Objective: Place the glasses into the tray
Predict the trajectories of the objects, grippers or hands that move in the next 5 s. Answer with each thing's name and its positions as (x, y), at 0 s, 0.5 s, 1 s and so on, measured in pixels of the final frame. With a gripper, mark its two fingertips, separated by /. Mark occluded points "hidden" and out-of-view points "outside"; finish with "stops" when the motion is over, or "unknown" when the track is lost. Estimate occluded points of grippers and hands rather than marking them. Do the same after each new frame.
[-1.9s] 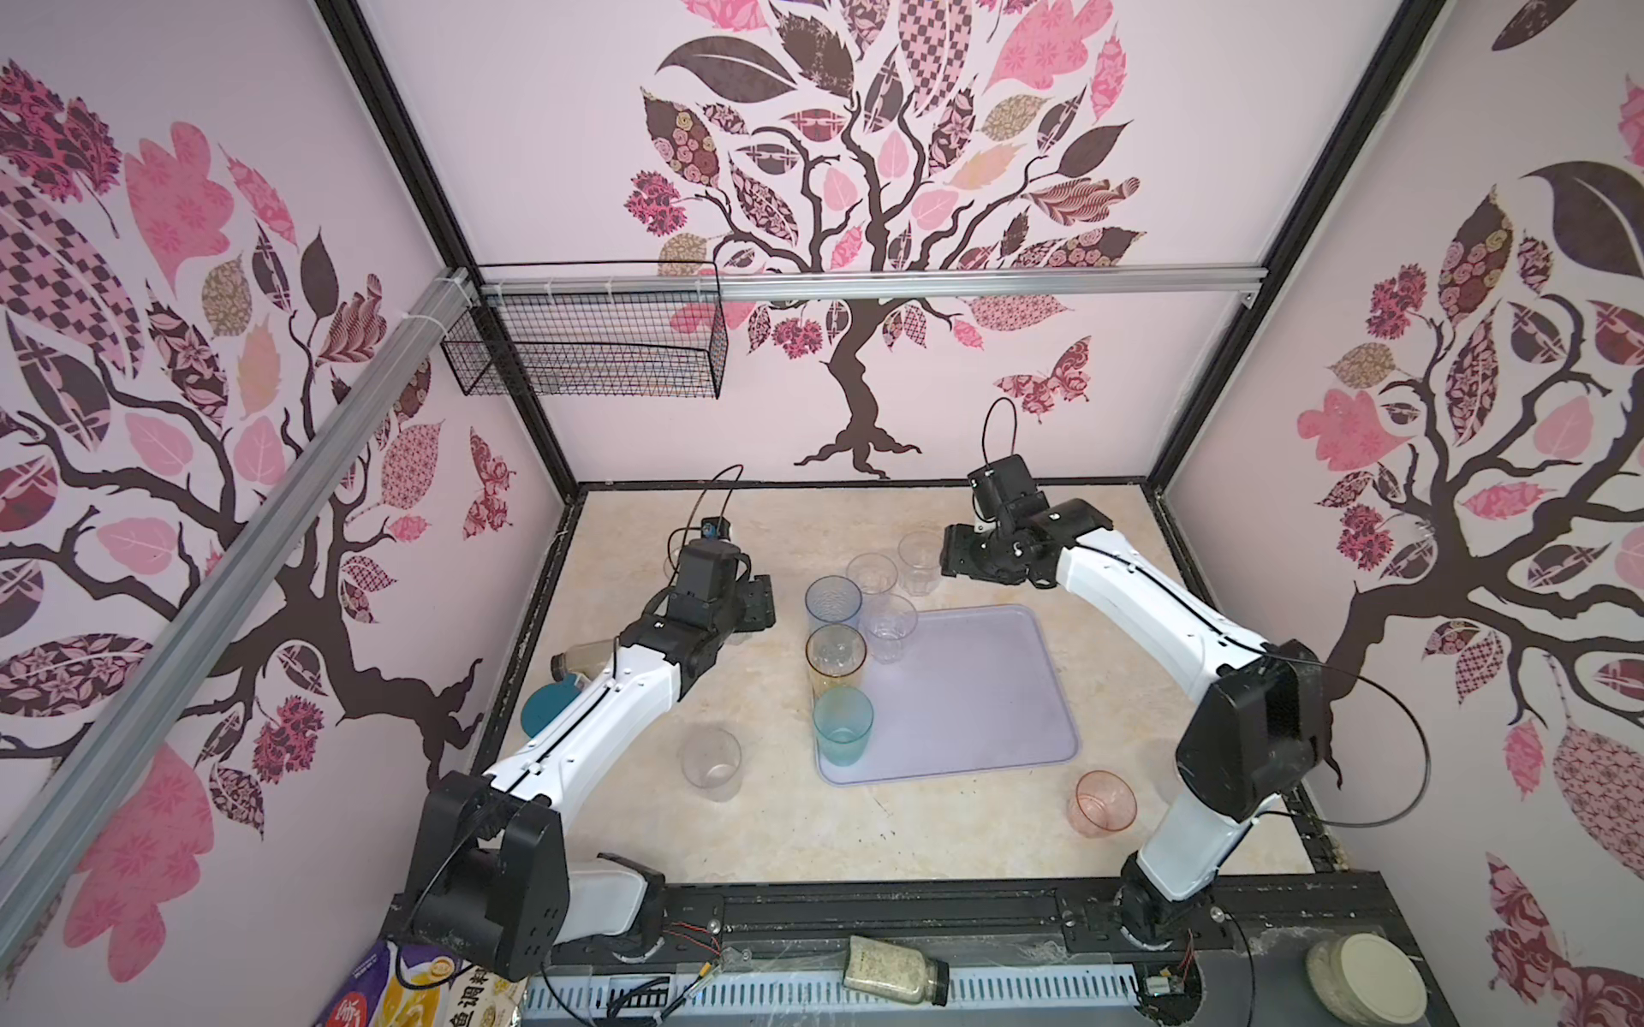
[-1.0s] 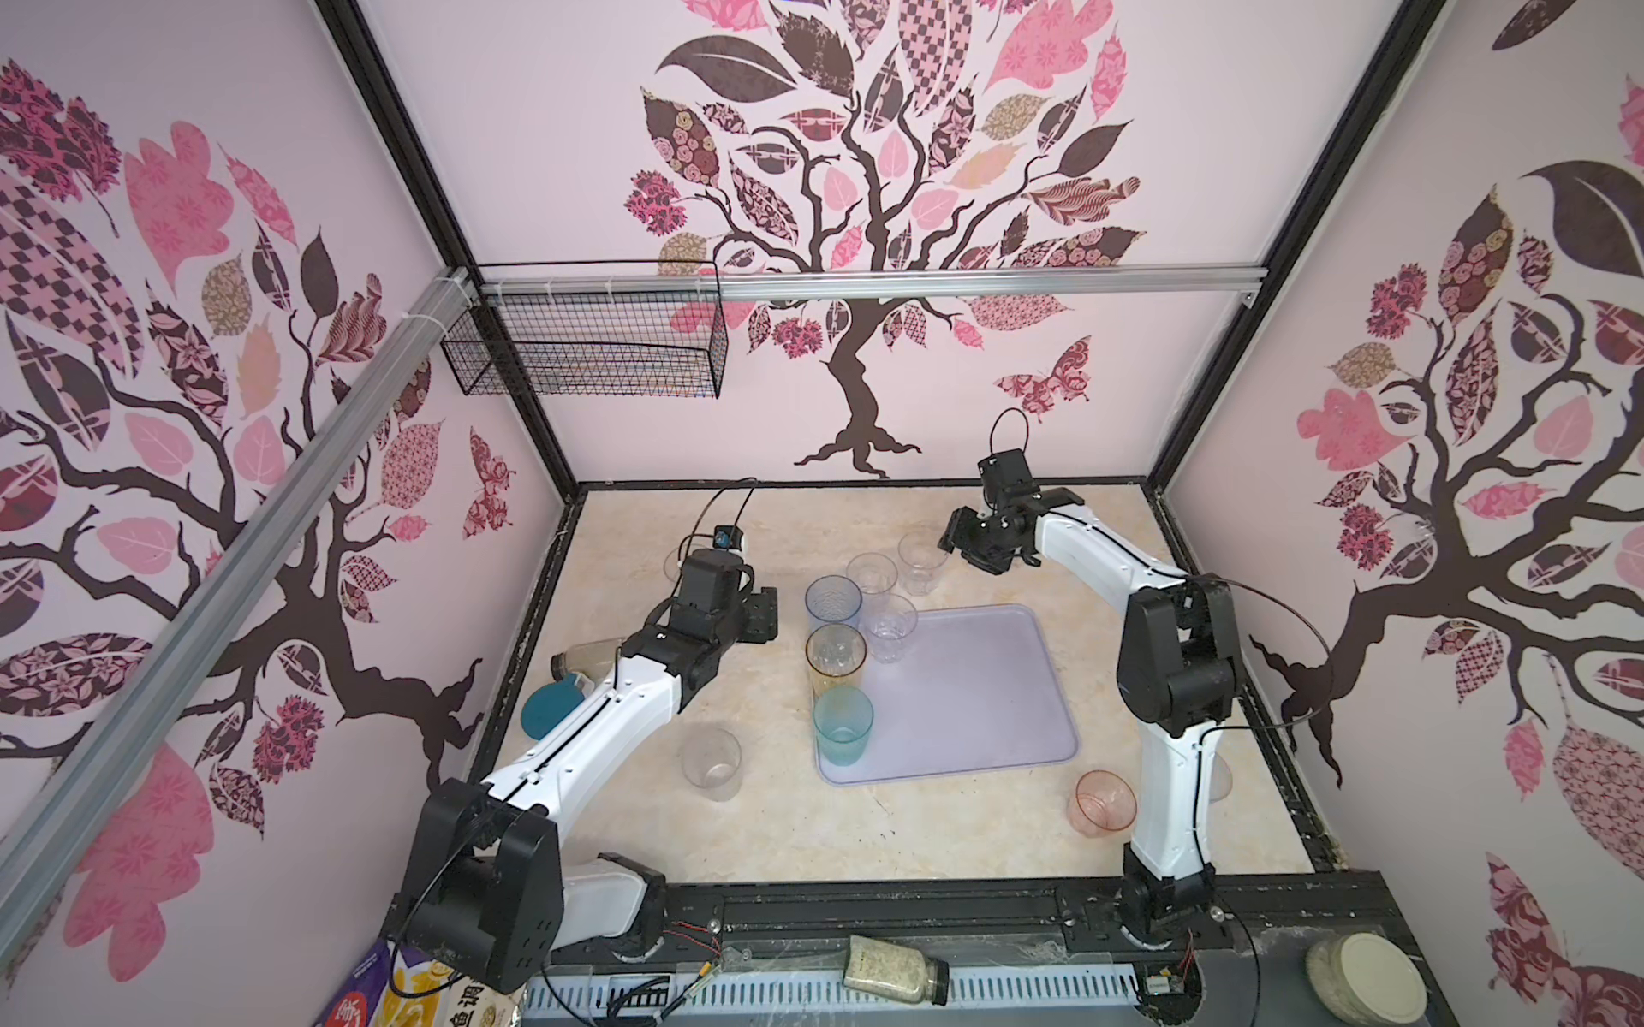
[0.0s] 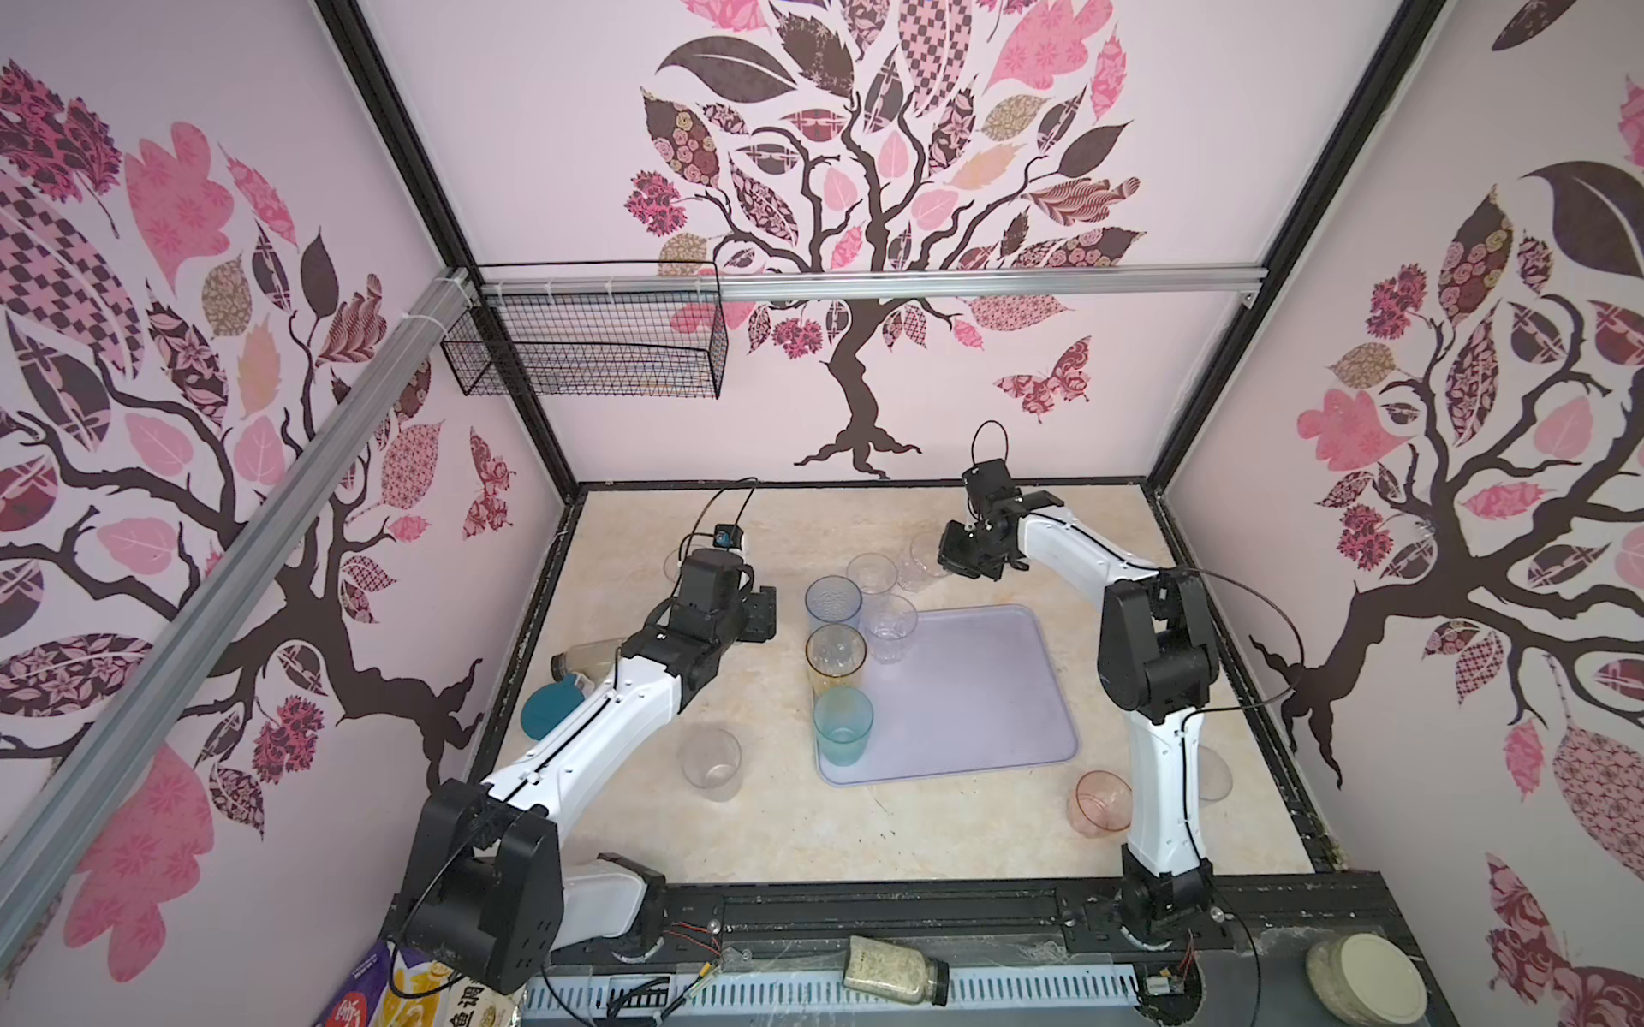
clear glass: (927, 557) (943, 542) (974, 606) (934, 672) (911, 683) stops
robot's right gripper: (945, 565)/(948, 566) (963, 548)/(966, 549) (997, 619)/(1001, 620) (961, 675)/(965, 674) (932, 677)/(935, 676) (926, 679)/(929, 678) (896, 651)/(927, 644) (911, 556)/(943, 561) (875, 540)/(905, 546) (878, 552)/(904, 557) (890, 568)/(894, 569)

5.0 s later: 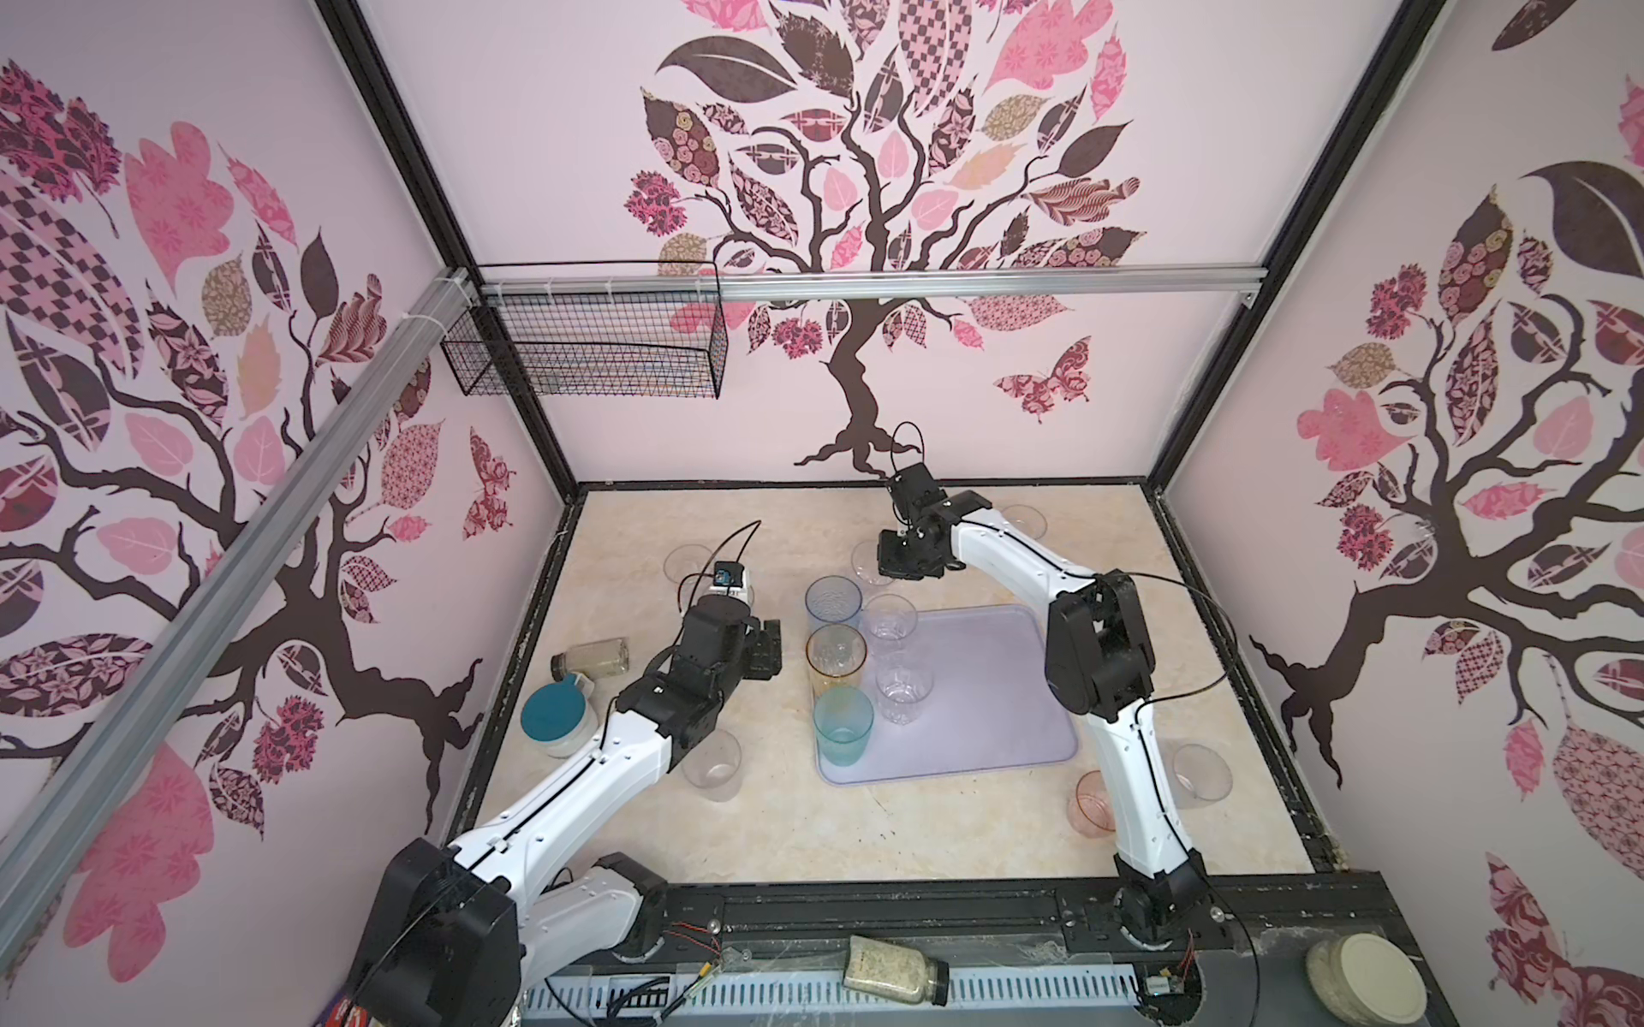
clear glass: (873, 565) (886, 555) (963, 591) (956, 705) (927, 734) (914, 739) stops
robot's right gripper: (890, 568)/(894, 569) (909, 552)/(912, 552) (997, 581)/(1001, 581) (986, 716)/(990, 715) (955, 729)/(959, 728) (939, 736)/(943, 736) (926, 715)/(948, 710) (979, 612)/(1007, 617) (1014, 542)/(1035, 556) (1039, 516)/(1060, 534) (1032, 532)/(1038, 537)

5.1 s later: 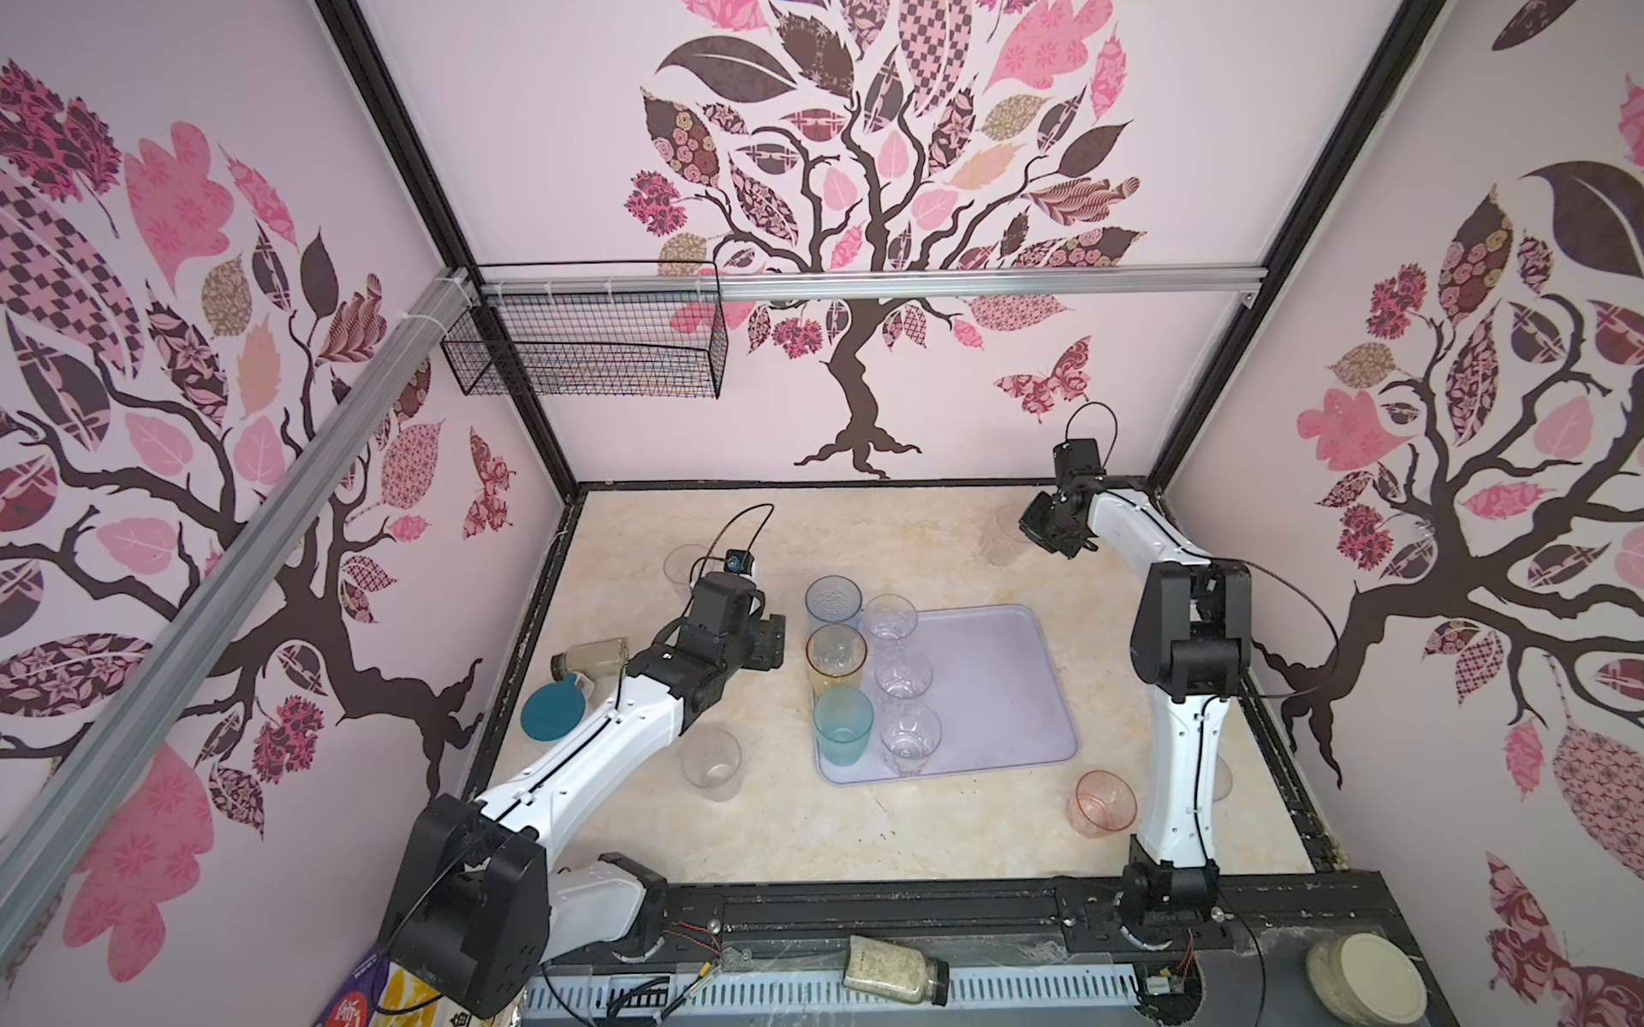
clear glass: (1004, 534) (997, 529) (972, 565) (957, 606) (948, 626) stops
robot's left gripper: (731, 620)/(780, 626) (728, 620)/(776, 625) (728, 622)/(776, 627) (732, 628)/(779, 631) (735, 628)/(781, 631) (730, 624)/(778, 627) (692, 622)/(743, 617) (648, 603)/(684, 584) (648, 585)/(680, 565) (662, 590)/(680, 580) (659, 580)/(661, 579)
robot's right gripper: (1032, 535)/(1036, 538) (1024, 535)/(1026, 537) (1004, 578)/(1008, 579) (988, 608)/(991, 608) (974, 622)/(977, 621) (972, 619)/(979, 618) (964, 599)/(985, 597) (961, 596)/(982, 597) (961, 609)/(982, 610) stops

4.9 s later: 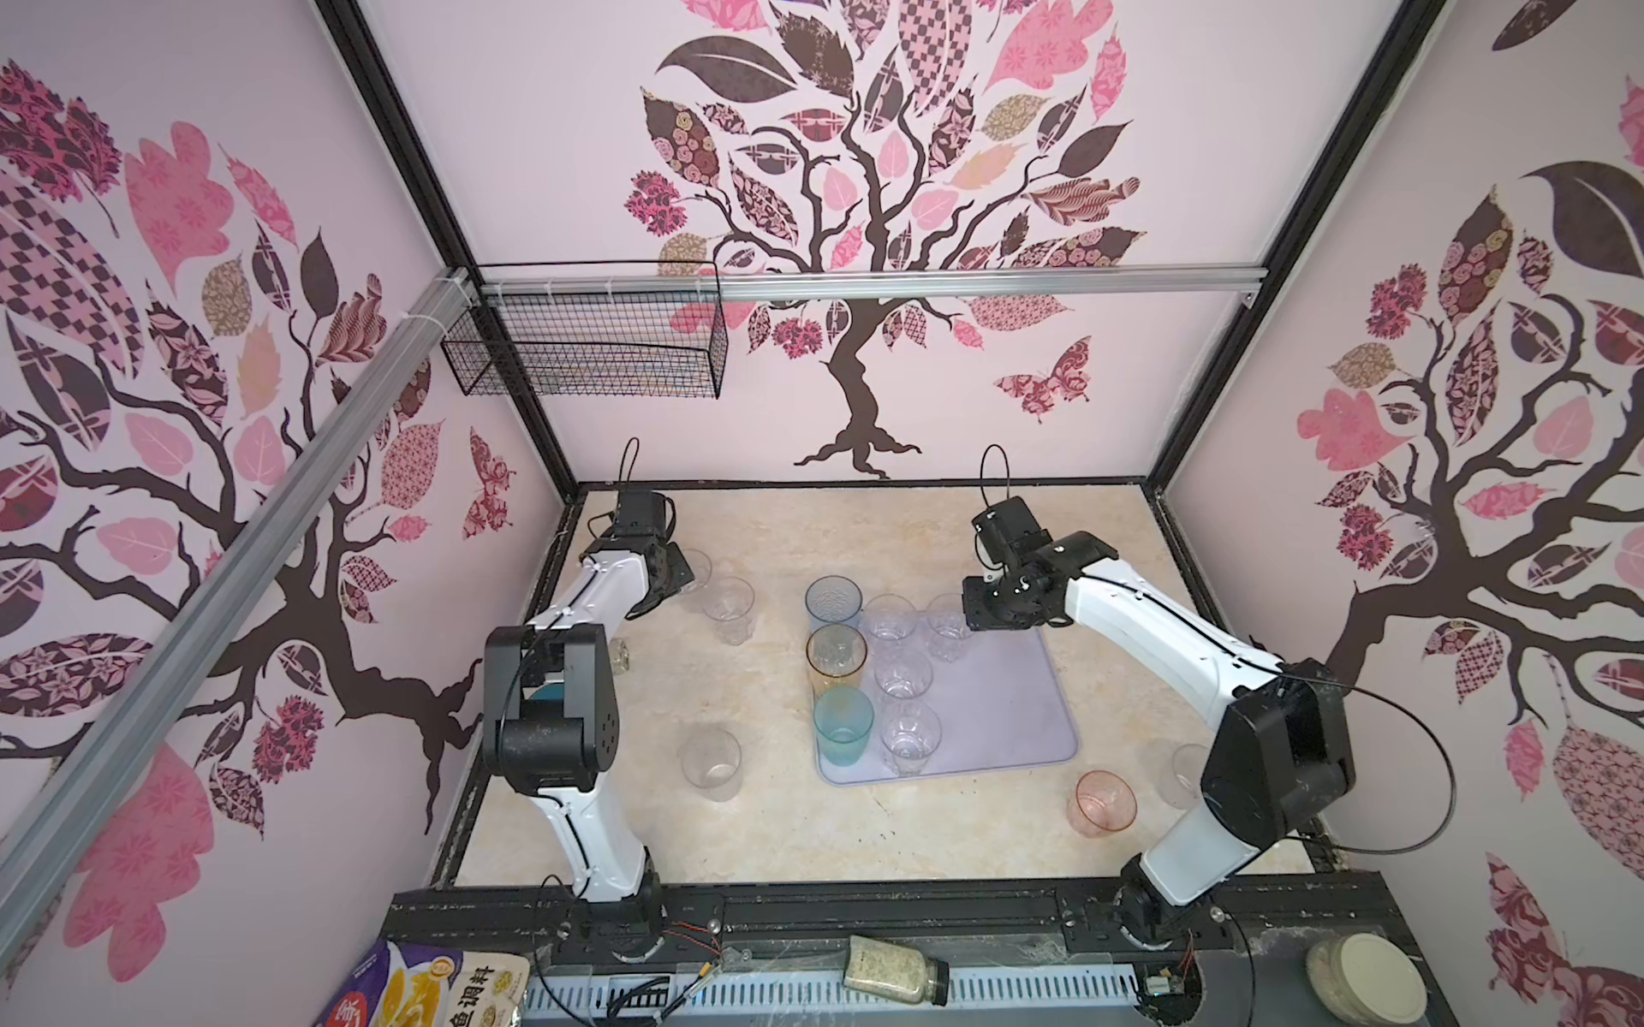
clear glass: (691, 575) (673, 529) (856, 602) (999, 661) (986, 666) (974, 672) stops
robot's left gripper: (661, 582)/(662, 581) (641, 536)/(643, 535) (850, 516)/(852, 516) (970, 639)/(972, 640) (960, 649)/(961, 650) (945, 643)/(946, 644) (941, 645)/(947, 649) (939, 644)/(953, 654) (855, 562)/(891, 576) (655, 599)/(693, 586) (673, 623)/(704, 611)
robot's right gripper: (966, 616)/(989, 616) (966, 616)/(989, 616) (1034, 580)/(1058, 592) (1053, 577)/(1076, 594) (1048, 580)/(1071, 597) (1045, 587)/(1068, 604) (1043, 594)/(1065, 610) (1032, 595)/(1054, 611) (983, 573)/(1009, 583) (851, 586)/(880, 583) (858, 624)/(886, 618)

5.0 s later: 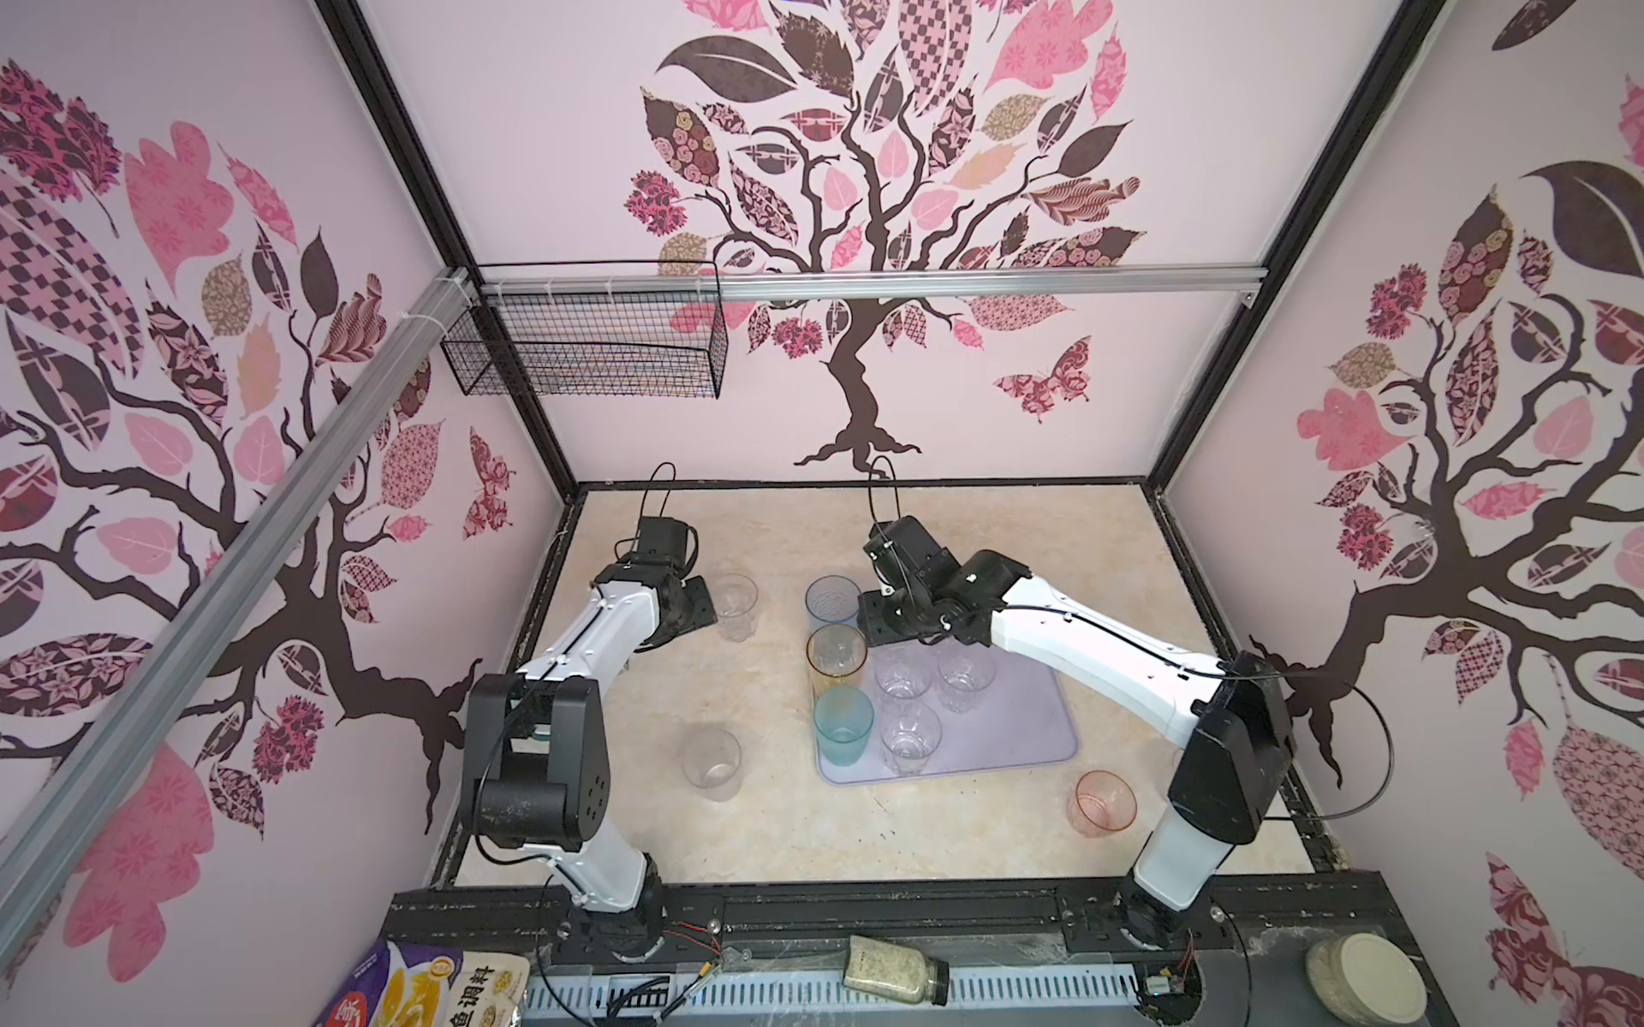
clear glass: (735, 606) (740, 603) (738, 603) (739, 589) (742, 559) (913, 663) (983, 715) (976, 727) stops
robot's left gripper: (673, 623)/(704, 611) (680, 604)/(709, 594) (704, 605)/(720, 601) (699, 594)/(702, 594) (699, 561)/(702, 560) (944, 643)/(946, 645) (965, 699)/(967, 701) (952, 700)/(954, 702) (950, 707)/(952, 708) (959, 691)/(968, 700) (911, 617)/(927, 626)
robot's right gripper: (858, 624)/(886, 618) (867, 630)/(895, 624) (873, 629)/(901, 623) (894, 617)/(923, 614) (945, 583)/(974, 588) (1034, 590)/(1059, 609) (1032, 587)/(1057, 606) (1025, 601)/(1049, 619) (1022, 602)/(1046, 621) (1018, 603)/(1042, 621) (988, 601)/(1015, 614)

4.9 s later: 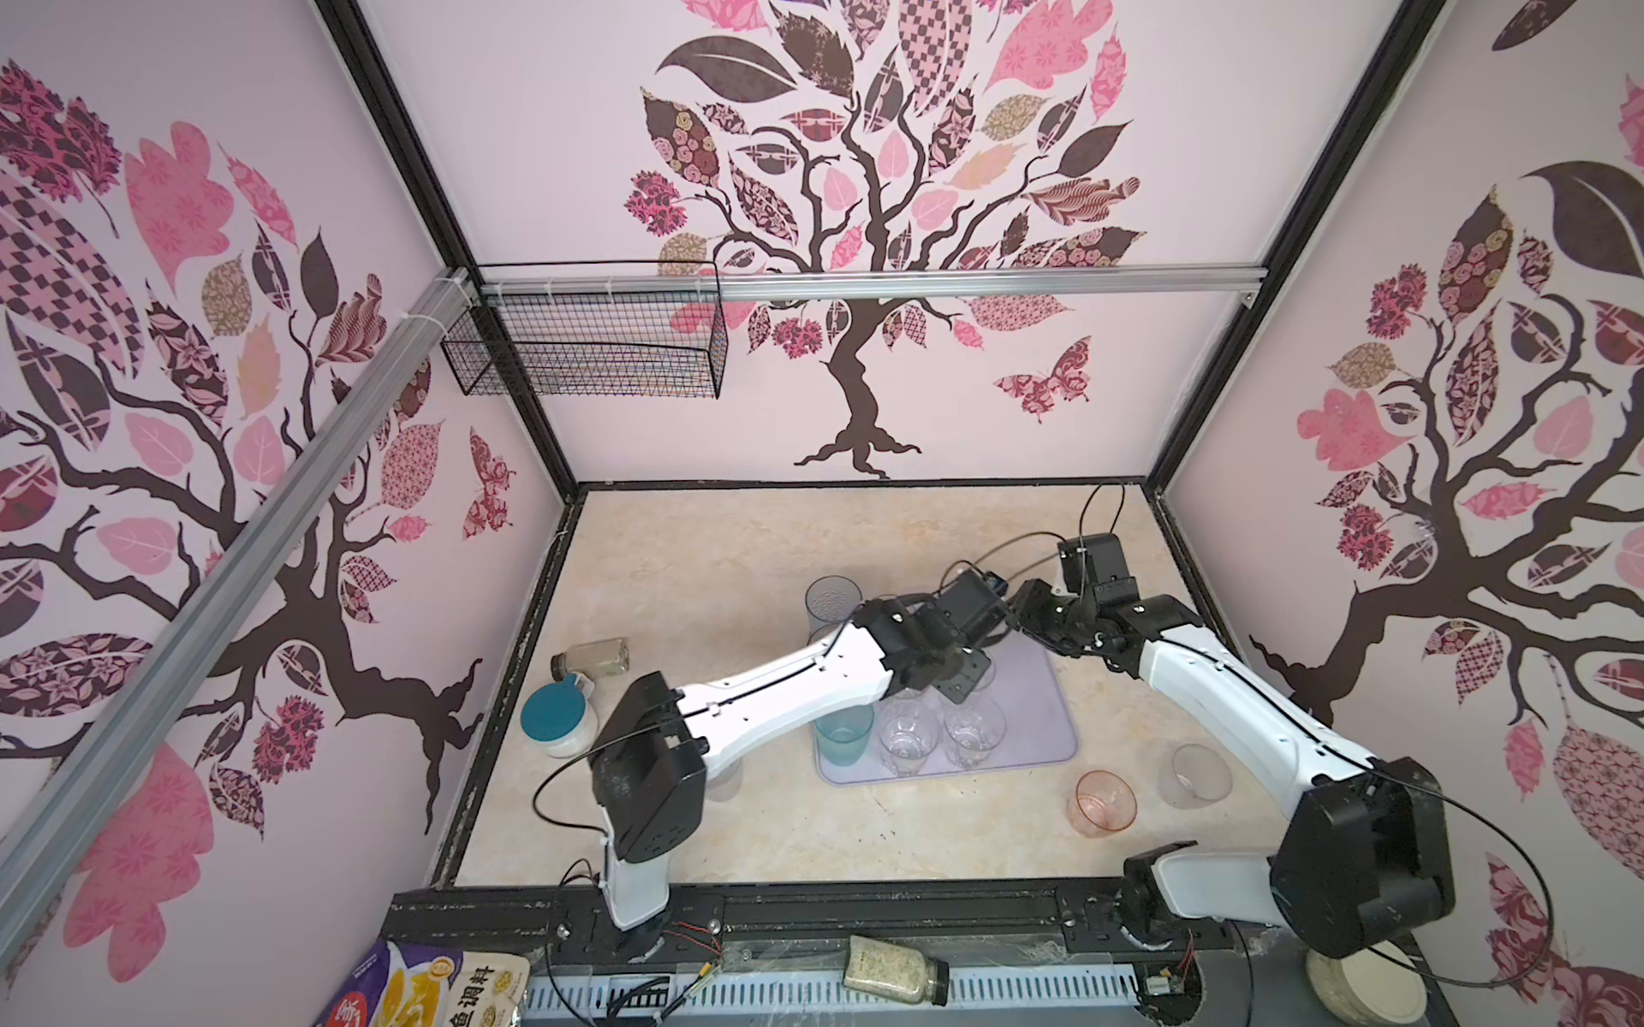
frosted glass: (712, 760) (712, 760) (712, 760) (712, 760) (712, 760) (714, 761) (715, 762) (725, 744) (770, 650) (882, 579) (1009, 572)
robot's left gripper: (947, 649)/(959, 658) (713, 573)/(750, 575) (646, 640)/(682, 623) (640, 681)/(679, 654) (676, 704)/(709, 681) (652, 672)/(683, 645) (634, 653)/(668, 626) (633, 654)/(667, 627) (630, 614)/(666, 588) (695, 576)/(739, 567) (756, 591)/(802, 598)
robot's right gripper: (1001, 608)/(1026, 623) (914, 580)/(944, 582) (867, 620)/(898, 615) (877, 638)/(909, 632) (834, 624)/(866, 614) (753, 687)/(782, 667) (728, 744)/(755, 718) (727, 736)/(733, 730) (731, 689)/(734, 687) (934, 515)/(937, 515) (1038, 575)/(1041, 575)

